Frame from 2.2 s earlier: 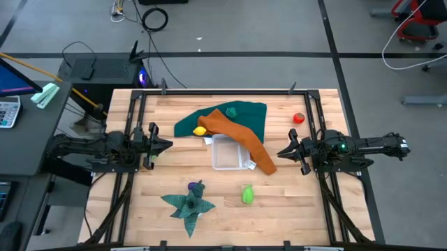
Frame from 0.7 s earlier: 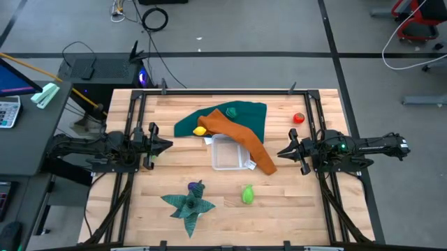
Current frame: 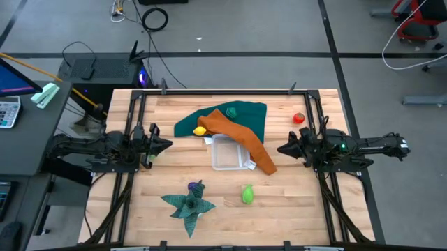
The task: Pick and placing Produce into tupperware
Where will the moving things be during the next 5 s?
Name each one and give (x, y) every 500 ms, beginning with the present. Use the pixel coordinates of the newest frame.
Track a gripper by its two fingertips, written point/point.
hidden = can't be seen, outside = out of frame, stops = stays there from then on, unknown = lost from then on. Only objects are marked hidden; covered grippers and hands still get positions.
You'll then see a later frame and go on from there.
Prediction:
yellow lemon: (200, 131) (200, 131) (200, 131) (200, 131) (199, 139) (193, 155) (182, 172) (169, 186) (152, 194) (139, 198) (138, 200)
robot's left gripper: (172, 143)/(172, 144) (172, 141)/(172, 141) (172, 140)/(172, 140) (172, 133)/(171, 133) (167, 125)/(166, 126) (158, 111)/(158, 112) (163, 111)/(163, 113) (173, 114)/(173, 115) (184, 120)/(184, 121) (196, 119)/(196, 120) (190, 107)/(191, 108)
robot's right gripper: (278, 150)/(278, 150) (277, 142)/(277, 142) (278, 137)/(278, 137) (282, 130)/(281, 130) (289, 112)/(289, 112) (282, 107)/(282, 107) (289, 90)/(289, 90) (293, 87)/(294, 87) (296, 88)/(297, 88) (304, 101)/(304, 101) (301, 97)/(302, 97)

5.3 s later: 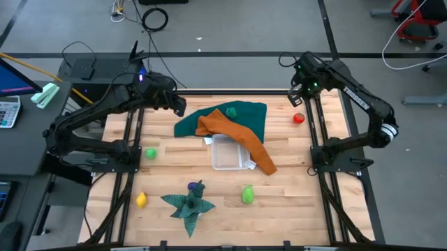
red tomato: (299, 119) (299, 119) (299, 119) (299, 119) (299, 119) (298, 119) (297, 119) (296, 119) (295, 118) (295, 116) (290, 124)
yellow lemon: (141, 200) (149, 199) (159, 196) (170, 194) (180, 191) (181, 190) (182, 188) (182, 186) (183, 184) (184, 187) (184, 189)
robot's right gripper: (302, 98)/(303, 97) (299, 106)/(302, 104) (295, 124)/(306, 119) (289, 119)/(303, 117) (291, 117)/(305, 117) (290, 119)/(304, 119) (289, 120)/(302, 120) (290, 120)/(301, 120) (291, 120)/(300, 120) (290, 117)/(299, 117) (283, 125)/(292, 125)

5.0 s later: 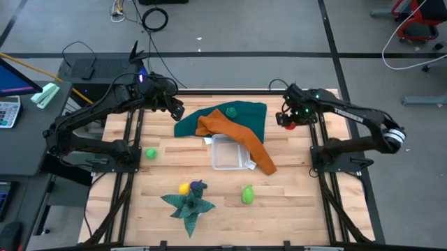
red tomato: (290, 125) hidden hidden hidden hidden hidden hidden hidden hidden hidden (235, 149)
robot's left gripper: (182, 103)/(183, 104) (182, 103)/(183, 103) (176, 103)/(177, 104) (165, 103)/(166, 104) stops
robot's right gripper: (283, 127)/(291, 126) (269, 142)/(276, 139) (246, 137)/(252, 131) (237, 144)/(240, 136) (236, 147)/(236, 137) (234, 152)/(234, 142) (238, 153)/(238, 144) (236, 156)/(237, 146) (235, 155)/(236, 146) stops

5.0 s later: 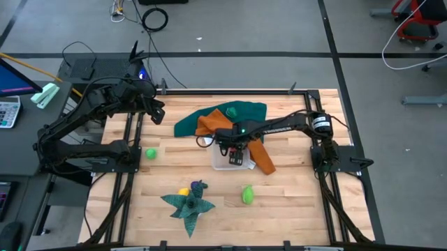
robot's left gripper: (164, 103)/(165, 105) (163, 104)/(165, 105) (161, 111)/(162, 112) (160, 120)/(161, 121) (152, 143)/(155, 146) (152, 145)/(155, 152) (149, 147)/(157, 156) (149, 150)/(157, 158) stops
robot's right gripper: (234, 154)/(237, 143) (236, 148)/(238, 136) (250, 138)/(254, 125) (269, 135)/(278, 126) (259, 136)/(267, 127) (259, 138)/(266, 128) (257, 139)/(265, 130) (255, 140)/(263, 131) (253, 144)/(260, 135) stops

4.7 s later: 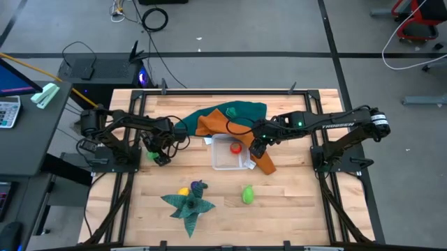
round green sprout: (152, 155) (152, 155) (158, 149) (175, 136) (198, 134) (221, 135) hidden hidden hidden hidden hidden
robot's left gripper: (149, 151)/(155, 162) (150, 152)/(155, 160) (155, 148)/(160, 157) (177, 129)/(182, 138) (201, 126)/(205, 135) (223, 129)/(226, 138) (232, 140)/(233, 150) (230, 140)/(230, 150) (228, 138)/(228, 148) (226, 144)/(226, 154) (225, 144)/(225, 154)
robot's right gripper: (252, 144)/(259, 135) (252, 144)/(259, 134) (252, 144)/(259, 134) (253, 144)/(261, 134) (269, 132)/(278, 124) (277, 128)/(286, 120) stops

